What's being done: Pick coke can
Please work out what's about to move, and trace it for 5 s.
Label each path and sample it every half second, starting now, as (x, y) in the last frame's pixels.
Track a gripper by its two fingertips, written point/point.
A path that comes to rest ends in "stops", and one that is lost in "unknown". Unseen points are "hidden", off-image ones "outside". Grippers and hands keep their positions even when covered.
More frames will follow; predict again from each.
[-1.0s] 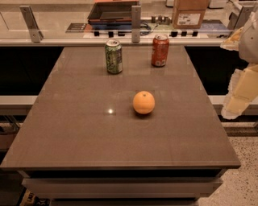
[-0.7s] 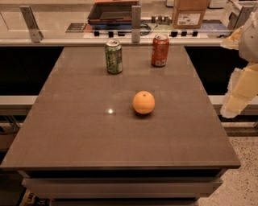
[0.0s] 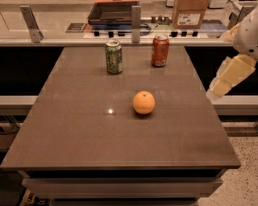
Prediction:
robot gripper with cream fingers: (210, 97)/(221, 38) (198, 87)/(219, 37) (186, 82)/(218, 38) (178, 79)/(217, 39) (177, 77)/(216, 37) (174, 73)/(213, 36) (170, 67)/(209, 34) (165, 62)/(204, 32) (160, 56)/(200, 30) (154, 53)/(190, 30) (147, 51)/(179, 31)

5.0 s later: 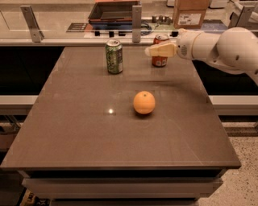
red coke can: (160, 50) (160, 50) (160, 50) (160, 50) (162, 48) (161, 48) (160, 48) (160, 47) (161, 43) (164, 34) (166, 25)
robot gripper with cream fingers: (147, 51)/(179, 31) (145, 54)/(176, 34) (148, 56)/(177, 36) (151, 54)/(175, 37) (155, 48)/(165, 40) (154, 48)/(164, 40) (154, 48)/(163, 40) (154, 47)/(164, 39) (156, 44)/(166, 35) (158, 35)/(168, 25) (159, 25)/(170, 15)

